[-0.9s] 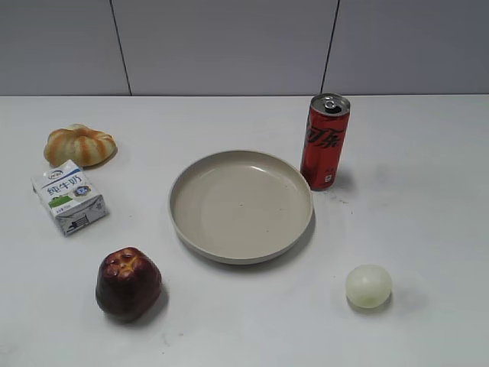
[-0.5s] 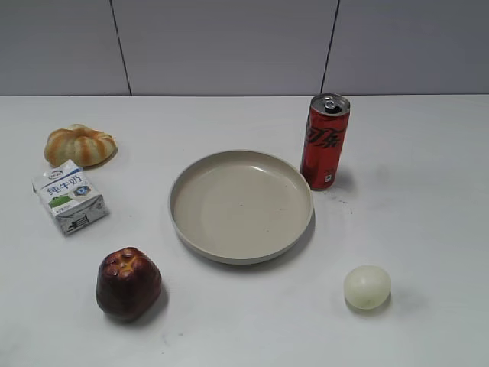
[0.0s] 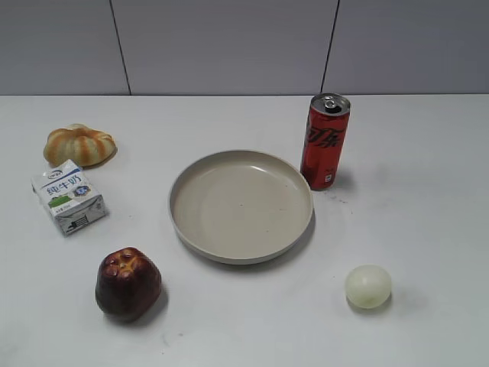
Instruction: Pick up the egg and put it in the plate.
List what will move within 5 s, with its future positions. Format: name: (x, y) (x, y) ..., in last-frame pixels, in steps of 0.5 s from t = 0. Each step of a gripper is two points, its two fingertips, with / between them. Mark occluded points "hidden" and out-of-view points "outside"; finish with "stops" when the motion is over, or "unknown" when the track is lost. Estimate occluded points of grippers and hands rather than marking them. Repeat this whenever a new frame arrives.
robot's right gripper: outside outside (463, 227)/(478, 176) (420, 269)/(409, 217) (409, 272)/(396, 221) (410, 277)/(396, 226) (386, 288)/(368, 238) (381, 296)/(363, 248) (378, 300)/(361, 253) (378, 303)/(360, 256) (373, 298)/(360, 264)

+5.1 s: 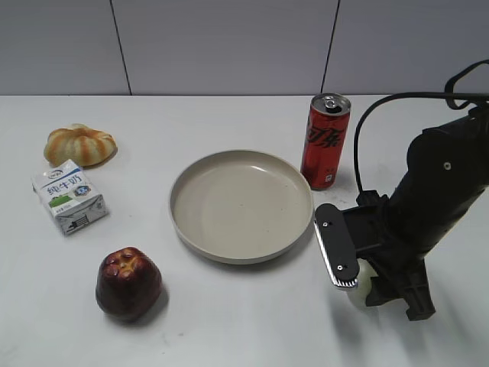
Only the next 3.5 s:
pale white egg: (366, 283) (353, 247) (267, 150) (254, 174) (240, 189) (215, 175) (216, 186) (208, 199)
robot's right gripper: (373, 298)/(360, 264) (359, 272)/(350, 237) (262, 175)/(275, 151) (241, 194)/(252, 170) (244, 208)/(252, 171) (243, 184)/(254, 143) (336, 76)/(370, 47) (469, 74)/outside

